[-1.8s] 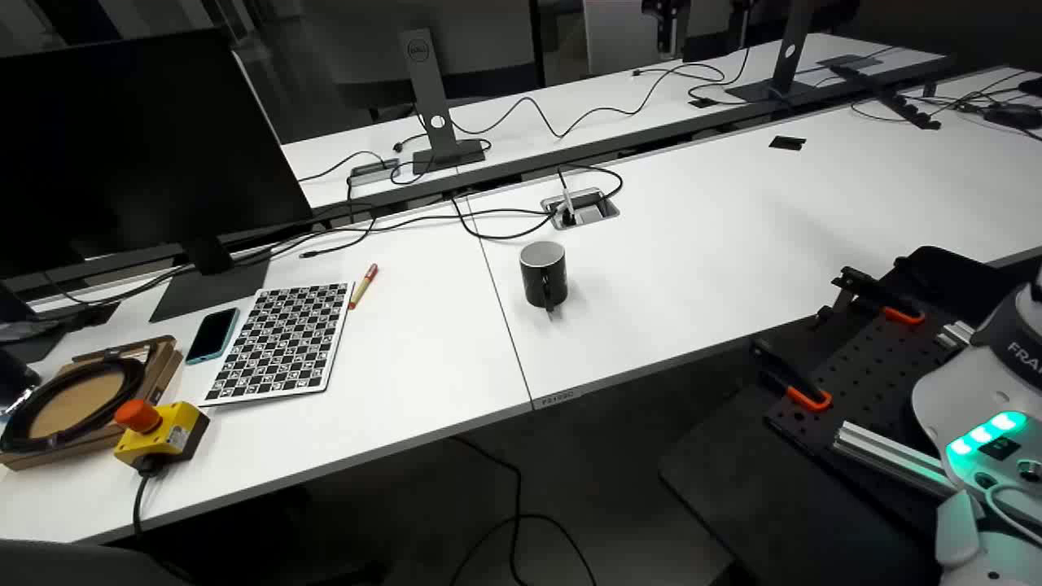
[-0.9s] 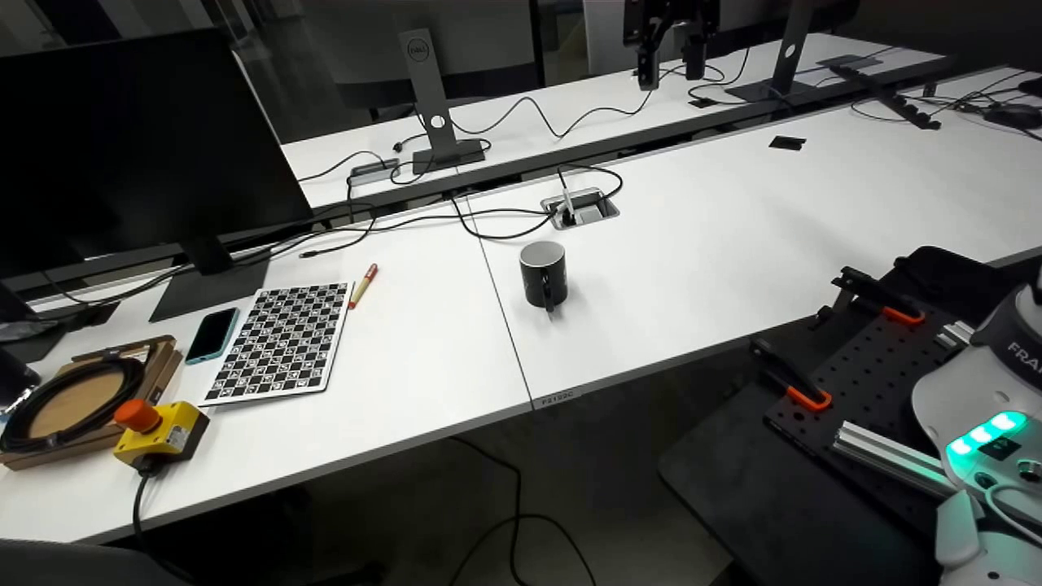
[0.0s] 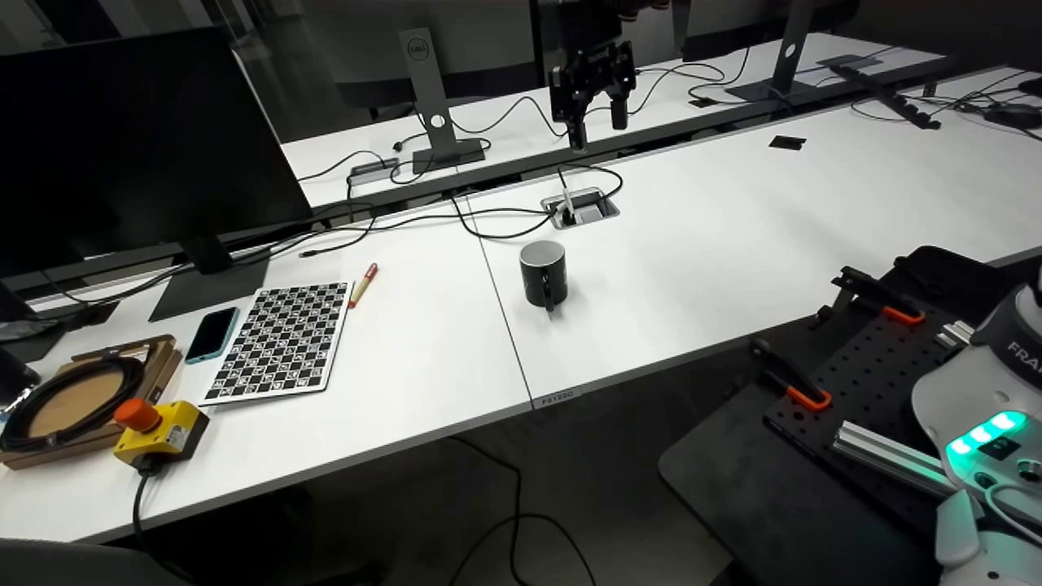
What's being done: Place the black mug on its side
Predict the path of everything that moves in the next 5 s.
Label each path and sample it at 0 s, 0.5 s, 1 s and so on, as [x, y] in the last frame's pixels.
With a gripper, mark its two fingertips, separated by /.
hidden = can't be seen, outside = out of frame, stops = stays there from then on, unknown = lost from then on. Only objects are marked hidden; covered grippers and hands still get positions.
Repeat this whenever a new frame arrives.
gripper: [620, 131]/[583, 153] [620, 130]/[582, 151] [580, 157]/[538, 174] [566, 190]/[519, 208] [553, 199]/[506, 218] [554, 204]/[507, 223] [547, 230]/[501, 248] [543, 234]/[499, 251] [545, 247]/[502, 263] [545, 257]/[506, 272] [535, 266]/[516, 273]

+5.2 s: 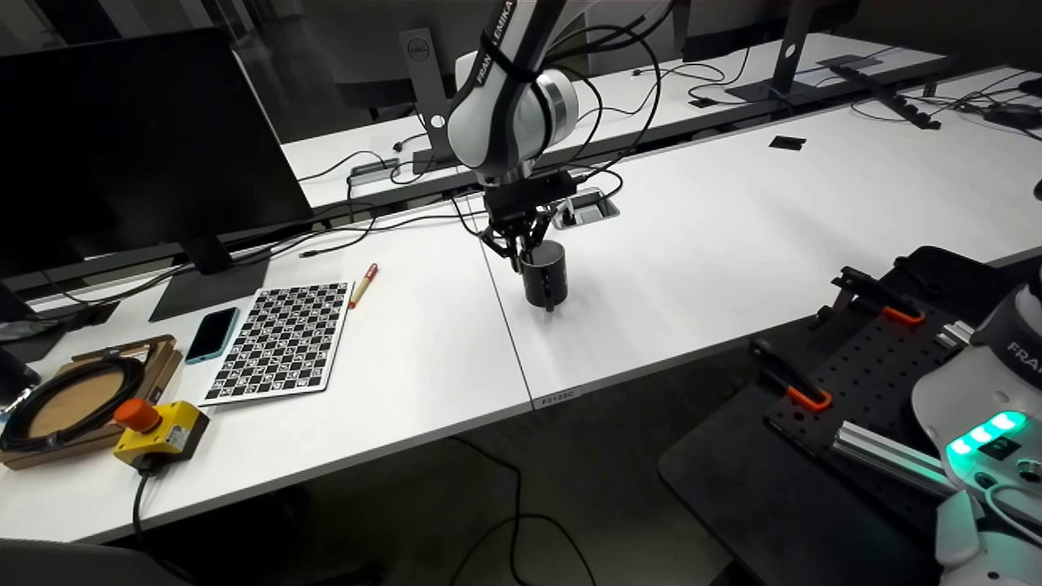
black mug: [544, 275] [541, 271] [544, 269] [532, 274] [517, 283] [509, 291] [501, 298] [497, 303] stops
gripper: [530, 269]/[521, 272] [527, 269]/[523, 271] [528, 265]/[523, 266] [520, 262]/[516, 262] [504, 271]/[499, 271] [499, 277]/[494, 275] [491, 284]/[486, 281] [489, 286]/[484, 284] stops

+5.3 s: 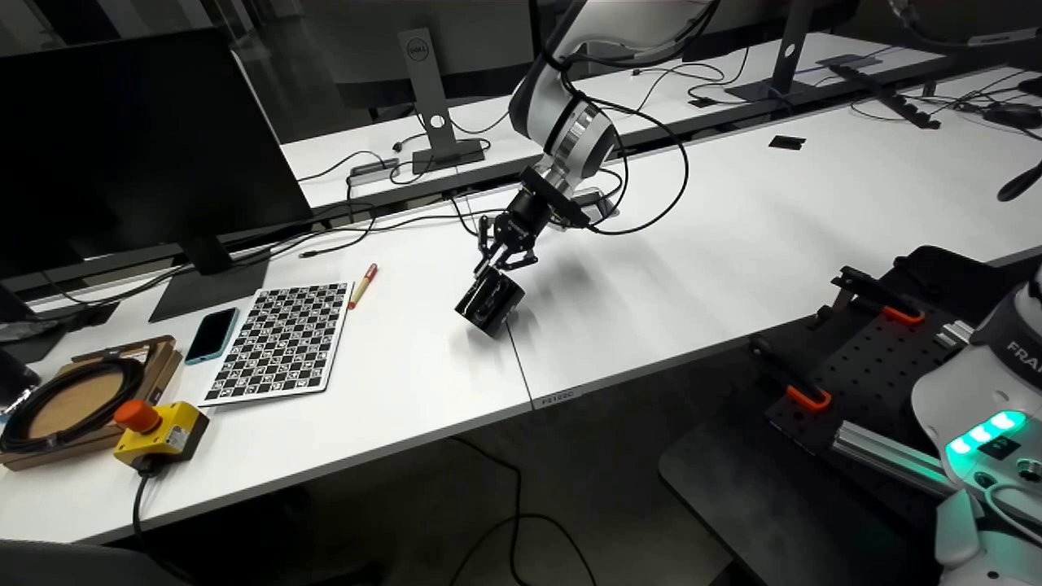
black mug: [490, 301] [490, 301] [490, 302] [493, 308] [508, 322] stops
gripper: [482, 283]/[478, 280] [482, 283]/[478, 280] [482, 283]/[478, 280] [490, 288]/[476, 277] [505, 292]/[469, 265] [507, 293]/[468, 264] [506, 292]/[466, 265] [506, 284]/[464, 259] [511, 264]/[468, 248] [509, 238]/[465, 236] [517, 225]/[474, 232]

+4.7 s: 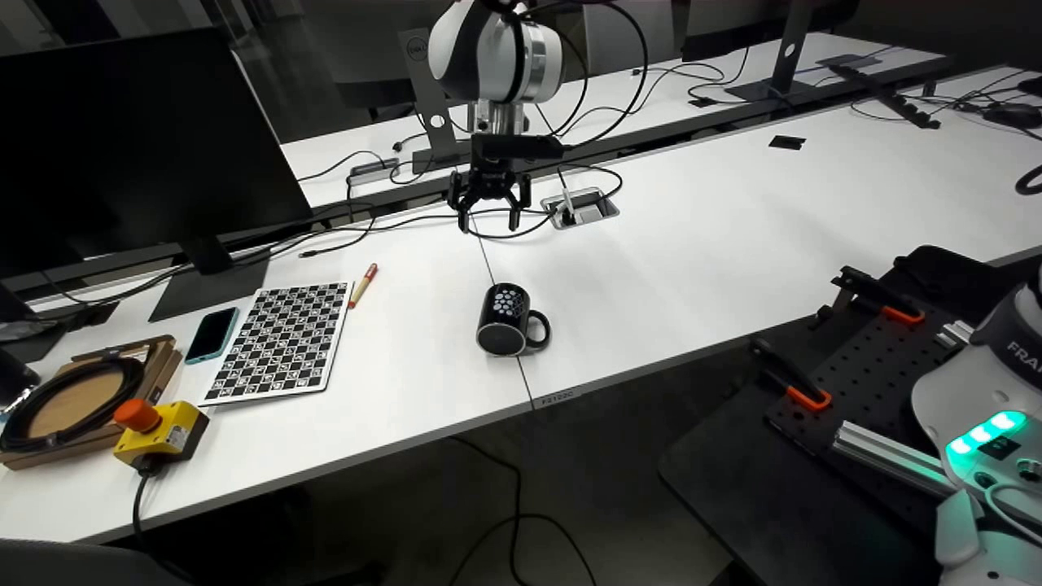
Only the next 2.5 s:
gripper: [512, 232]/[468, 234] [522, 222]/[480, 229] [549, 210]/[513, 224] [585, 204]/[552, 222] [618, 193]/[584, 212] [631, 188]/[595, 207]

